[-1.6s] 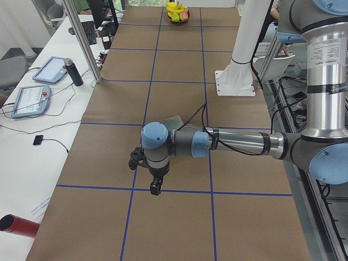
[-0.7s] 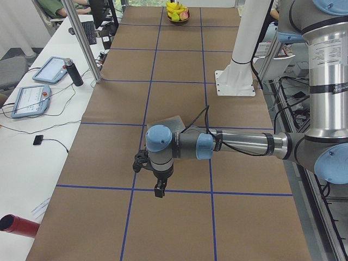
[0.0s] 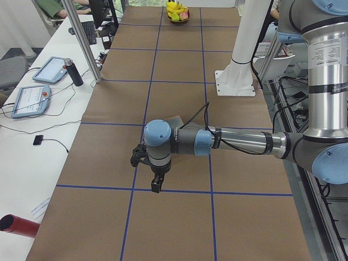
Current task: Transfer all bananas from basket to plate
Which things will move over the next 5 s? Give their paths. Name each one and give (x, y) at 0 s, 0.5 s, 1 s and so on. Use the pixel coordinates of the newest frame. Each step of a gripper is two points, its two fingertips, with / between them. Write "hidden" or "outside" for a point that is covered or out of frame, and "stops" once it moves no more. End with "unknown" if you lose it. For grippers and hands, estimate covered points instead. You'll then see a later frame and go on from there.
robot's left gripper: (159, 190)/(166, 171) (154, 187)/(162, 169) (152, 186)/(160, 168) (153, 187)/(161, 169) (153, 188)/(161, 170) (153, 187)/(160, 169) (152, 186)/(160, 168) (149, 185)/(158, 167) stops
robot's right gripper: (170, 2)/outside (169, 2)/outside (169, 2)/outside (169, 2)/outside (170, 4)/outside (171, 5)/(174, 1) (173, 6)/(176, 2) (174, 7)/(178, 3) (176, 8)/(179, 4) stops

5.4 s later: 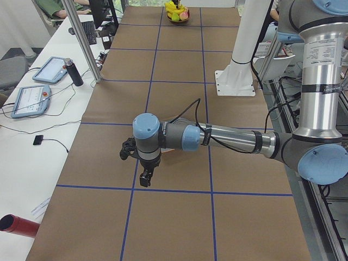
yellow banana: (171, 6) (171, 4) (171, 3) hidden hidden (149, 28) (153, 36) (160, 50) (165, 55) (168, 57) (168, 56)
robot's left gripper: (148, 184)/(156, 166) (147, 184)/(156, 167) (147, 185)/(155, 167) (146, 185)/(154, 167) (142, 184)/(151, 166) (136, 179)/(144, 162) (132, 151)/(139, 135) (138, 111)/(143, 97) (154, 85)/(156, 71) (158, 68)/(162, 54) (163, 63)/(166, 49)
robot's right gripper: (178, 8)/(179, 6) (177, 7)/(179, 6) (175, 3)/(177, 2) outside outside (158, 16)/(158, 15) (164, 39)/(164, 38) (173, 51)/(172, 50) (178, 56)/(177, 55) stops

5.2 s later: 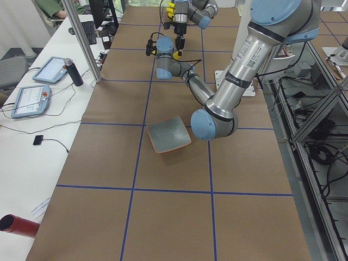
yellow banana: (168, 55) (169, 55) (170, 55) (170, 55) (170, 55) (170, 55) (170, 55) (170, 55) (170, 56) (170, 59) (168, 78)
robot's left gripper: (163, 63)/(166, 50) (162, 64)/(165, 50) (162, 64)/(164, 50) (165, 62)/(167, 51) (166, 62)/(167, 54) (166, 61)/(167, 54) (167, 60)/(167, 55) (167, 60)/(168, 54) (167, 60)/(167, 55) (167, 63)/(167, 58) (168, 79)/(167, 74)
robot's right gripper: (180, 56)/(178, 56) (180, 55)/(179, 55) (181, 55)/(179, 55) (181, 55)/(180, 55) (181, 55)/(180, 55) (181, 55)/(180, 55) (181, 55)/(180, 55) (181, 55)/(180, 55) (182, 53)/(179, 52) (176, 46)/(174, 46) (166, 35)/(166, 34)

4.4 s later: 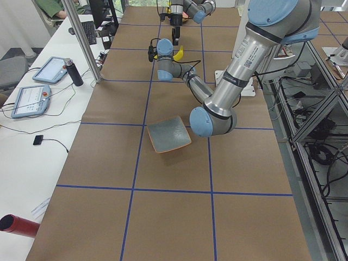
yellow banana: (170, 57) (168, 76) (167, 95) (166, 115) (167, 123) (169, 129) (170, 132) stops
robot's left gripper: (167, 62)/(167, 57) (168, 77)/(168, 71) (163, 102)/(163, 97) (163, 122)/(163, 116) (164, 132)/(164, 127) (167, 135)/(167, 129) (167, 144)/(170, 132) (162, 143)/(165, 128) (154, 147)/(157, 131) (144, 158)/(150, 142) (139, 158)/(146, 143)
robot's right gripper: (177, 47)/(175, 47) (167, 36)/(167, 36) (161, 31)/(162, 29) (160, 30)/(160, 28) (160, 31)/(160, 29) (159, 31)/(160, 29) (159, 31)/(160, 29) (158, 30)/(159, 28) (154, 23)/(153, 18) (159, 13)/(158, 7) (166, 5)/(169, 1)

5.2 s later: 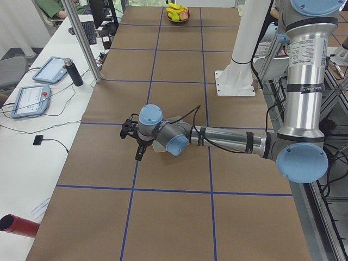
yellow banana: (175, 10) (175, 10) (175, 10) (175, 10) (175, 10) (175, 10) (174, 6) (173, 3) (169, 2) (157, 8) (145, 14)
robot's left gripper: (139, 158)/(145, 142) (138, 154)/(144, 138) (137, 150)/(143, 135) (135, 146)/(141, 131) (134, 144)/(141, 129) (135, 144)/(141, 130) (135, 145)/(142, 130) (136, 145)/(143, 130) (138, 142)/(144, 127) (142, 125)/(145, 110) (151, 95)/(152, 81)
robot's right gripper: (168, 4)/outside (170, 4)/(176, 1) (174, 6)/(180, 2) (177, 7)/(182, 2) (178, 8)/(183, 4) (179, 9)/(184, 5) (181, 9)/(184, 6) (180, 7)/(183, 6) (176, 1)/outside (163, 3)/(165, 1) (156, 20)/(157, 19)

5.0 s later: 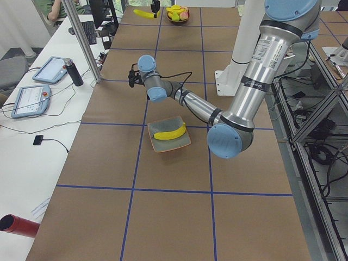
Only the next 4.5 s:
yellow banana: (145, 14) (151, 30) (157, 40) (163, 45) (167, 48) (170, 50) (173, 51) stops
robot's left gripper: (152, 94)/(152, 80) (154, 79)/(154, 65) (160, 66)/(160, 52) (167, 60)/(167, 47) (168, 60)/(167, 46) (168, 61)/(167, 47) (169, 60)/(168, 47) (170, 60)/(169, 48) stops
robot's right gripper: (156, 20)/(157, 19) (161, 35)/(162, 34) (168, 43)/(168, 43) (174, 47)/(174, 47) (180, 51)/(179, 51) (181, 51)/(181, 51) (183, 52)/(183, 52) stops

